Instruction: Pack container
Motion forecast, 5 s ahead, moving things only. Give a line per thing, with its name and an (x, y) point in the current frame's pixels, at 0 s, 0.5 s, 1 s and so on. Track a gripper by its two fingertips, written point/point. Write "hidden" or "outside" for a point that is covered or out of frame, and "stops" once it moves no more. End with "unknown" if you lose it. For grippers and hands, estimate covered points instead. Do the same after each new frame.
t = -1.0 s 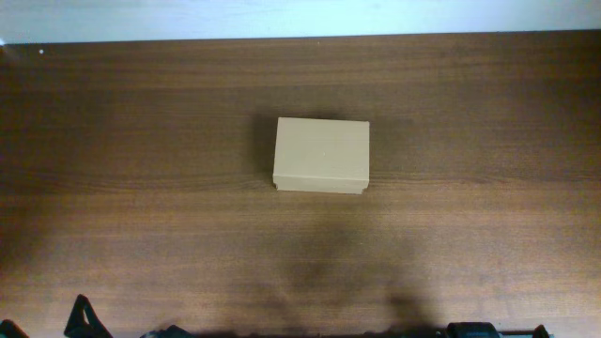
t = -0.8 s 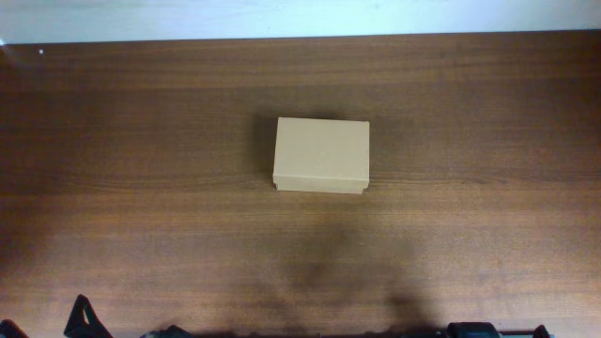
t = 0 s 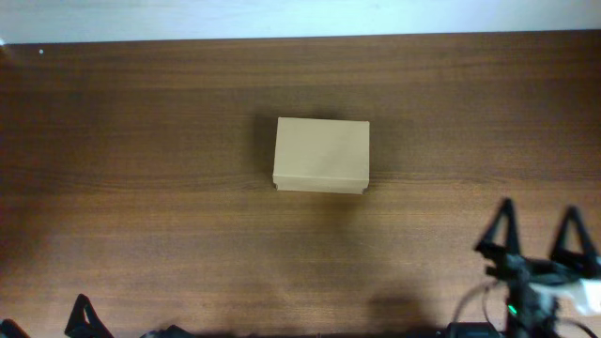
robot's left gripper: (24, 331)/(88, 295) (24, 331)/(88, 295) (24, 331)/(88, 295) (24, 331)/(88, 295) (25, 331)/(89, 295) (35, 229)/(107, 226) (144, 183)/(208, 197) (175, 199)/(227, 212) (181, 205)/(230, 217) stops
robot's right gripper: (506, 196)/(566, 204) (463, 188)/(514, 196) (460, 191)/(510, 199) (451, 199)/(499, 207) stops

